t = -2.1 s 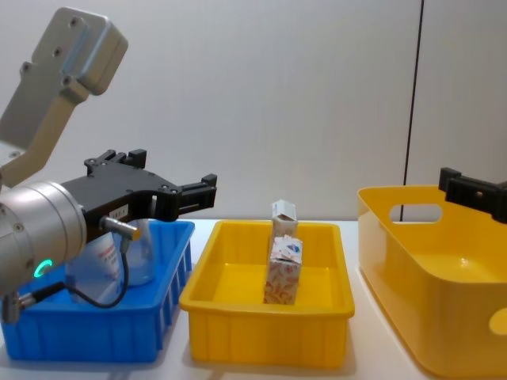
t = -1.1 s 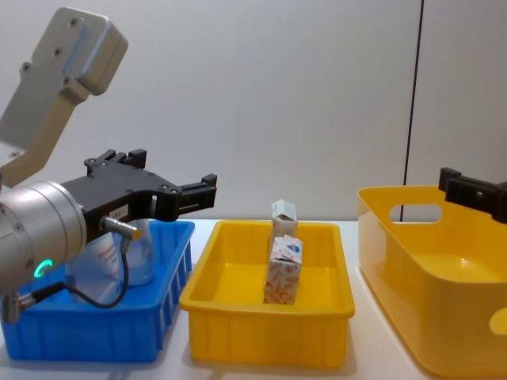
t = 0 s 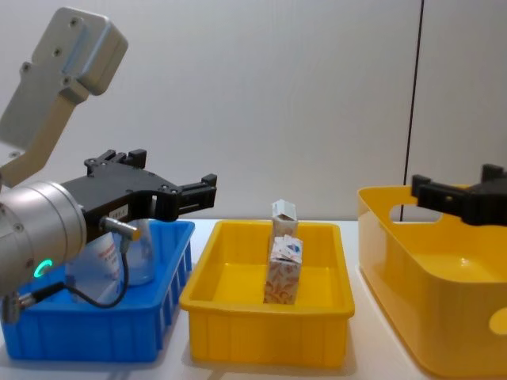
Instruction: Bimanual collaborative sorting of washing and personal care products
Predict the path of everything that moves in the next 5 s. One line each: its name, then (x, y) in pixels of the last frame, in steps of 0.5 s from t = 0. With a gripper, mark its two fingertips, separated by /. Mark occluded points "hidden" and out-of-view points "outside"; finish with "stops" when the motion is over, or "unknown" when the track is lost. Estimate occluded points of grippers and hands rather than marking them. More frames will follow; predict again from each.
white carton with red floral pattern: (283, 273) (283, 273) (283, 273) (283, 273) (283, 273) (283, 273) (283, 273) (281, 274) (276, 276) (281, 264) (306, 213)
right gripper: (417, 186)/(488, 173) (356, 186)/(421, 170) (326, 185)/(392, 174) (300, 200)/(362, 189) (273, 214)/(332, 203) (254, 230)/(312, 220) (244, 244)/(304, 236) (241, 249)/(293, 243) (253, 256)/(282, 252) (262, 240)/(292, 237) (290, 173)/(319, 171)

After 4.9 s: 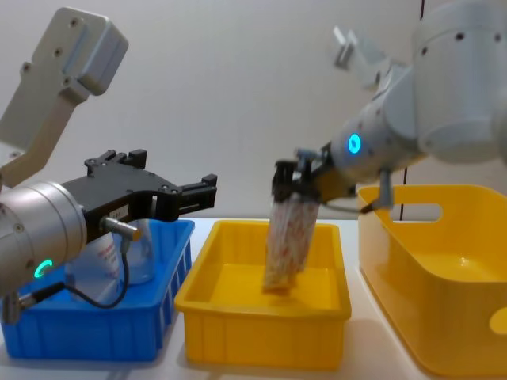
white carton with red floral pattern: (293, 227) (360, 156) (453, 165) (479, 204) (497, 274) (501, 314) (501, 320) stops
left gripper: (140, 158)/(212, 188) (140, 158)/(212, 188) (140, 158)/(212, 188) (140, 158)/(212, 188) (140, 158)/(212, 188) (140, 158)/(212, 188) (140, 158)/(212, 188) (139, 159)/(210, 188) (125, 163)/(196, 189) (92, 158)/(165, 178) (58, 158)/(133, 174)
right gripper: (276, 188)/(306, 185) (343, 114)/(373, 112) (436, 120)/(467, 119) (470, 157)/(500, 155) (472, 155)/(505, 150) (470, 125)/(505, 121) (461, 103)/(505, 101) (450, 91)/(505, 89) (445, 89)/(505, 87) stops

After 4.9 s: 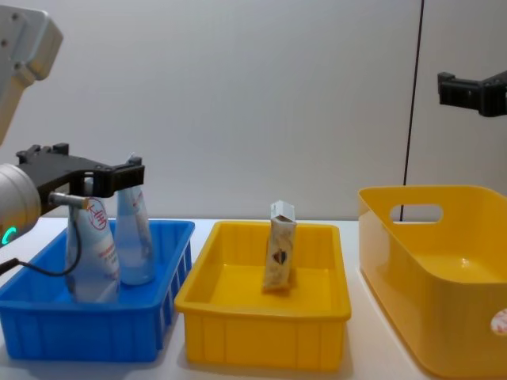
blue and white cleanser tube: (92, 245) (92, 245) (92, 245) (92, 245) (96, 223) (101, 201) (106, 169) (127, 119) (181, 93) (228, 83) (247, 78)
left gripper: (63, 152)/(138, 170) (40, 180)/(115, 191) (44, 212)/(116, 218) (55, 230)/(122, 232) (67, 204)/(123, 207) (79, 178)/(124, 181) (90, 143)/(125, 147) (113, 89)/(145, 92) (169, 65)/(199, 64) (216, 55)/(246, 53) (236, 51)/(266, 48)
right gripper: (443, 87)/(505, 85) (443, 87)/(505, 85) (443, 87)/(505, 85) (443, 87)/(505, 85) (443, 87)/(505, 85) (443, 87)/(505, 85) (443, 87)/(505, 85) (443, 87)/(505, 85) (443, 87)/(505, 85) (436, 87)/(505, 69) (401, 90)/(471, 68)

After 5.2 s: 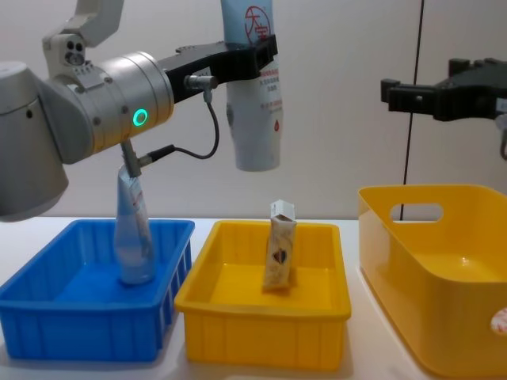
blue and white cleanser tube: (253, 76) (260, 70) (270, 63) (278, 60) (283, 60) (286, 61) (286, 63) (295, 64) (333, 63) (400, 70) (472, 113)
left gripper: (242, 49)/(272, 46) (249, 42)/(279, 38) (259, 31)/(289, 27) (268, 24)/(299, 19) (275, 23)/(305, 18) (277, 23)/(308, 18) (273, 23)/(313, 18) (264, 21)/(325, 18) (261, 18)/(332, 18) stops
right gripper: (386, 92)/(455, 68) (356, 102)/(418, 82) (336, 103)/(393, 86) (317, 94)/(372, 78) (291, 89)/(343, 76) (269, 95)/(312, 86) (260, 99)/(287, 94) (267, 99)/(287, 95) (306, 99)/(326, 95) (378, 105)/(399, 101) (452, 125)/(476, 121)

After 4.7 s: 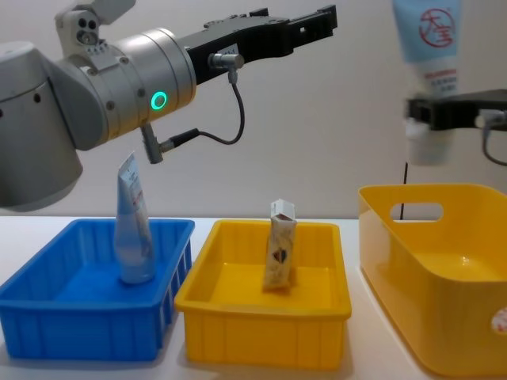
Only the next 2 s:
blue and white cleanser tube: (429, 74) (501, 139) (452, 264) (471, 278) (471, 278)
right gripper: (410, 109)/(432, 104) (481, 136)/(505, 131) outside outside outside

